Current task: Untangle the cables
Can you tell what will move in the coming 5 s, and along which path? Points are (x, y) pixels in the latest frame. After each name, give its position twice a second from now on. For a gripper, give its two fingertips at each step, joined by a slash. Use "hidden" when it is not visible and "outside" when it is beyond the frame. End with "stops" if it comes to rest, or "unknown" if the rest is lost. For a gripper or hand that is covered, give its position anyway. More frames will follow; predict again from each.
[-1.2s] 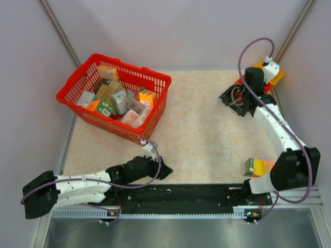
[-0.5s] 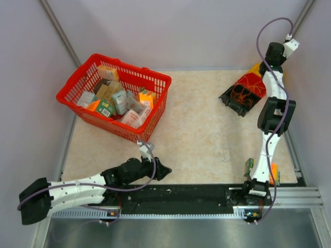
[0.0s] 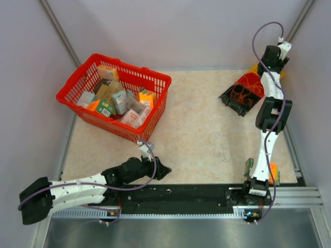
robot's right gripper: (266, 64)/(277, 69) (244, 61)/(258, 70) (218, 141)/(235, 144) (215, 147)/(232, 153) (215, 156)/(225, 158) (211, 155)/(211, 155) (208, 121)/(208, 121) (255, 65)/(255, 65) (271, 57)/(271, 57) (266, 72)/(266, 72) (266, 65)/(270, 68)

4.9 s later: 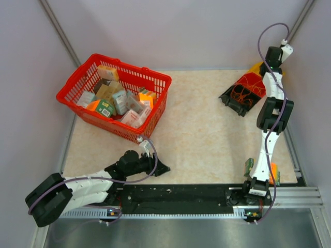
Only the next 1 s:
robot's right gripper: (266, 66)/(269, 68) (258, 63)/(267, 69) (205, 99)/(219, 101)

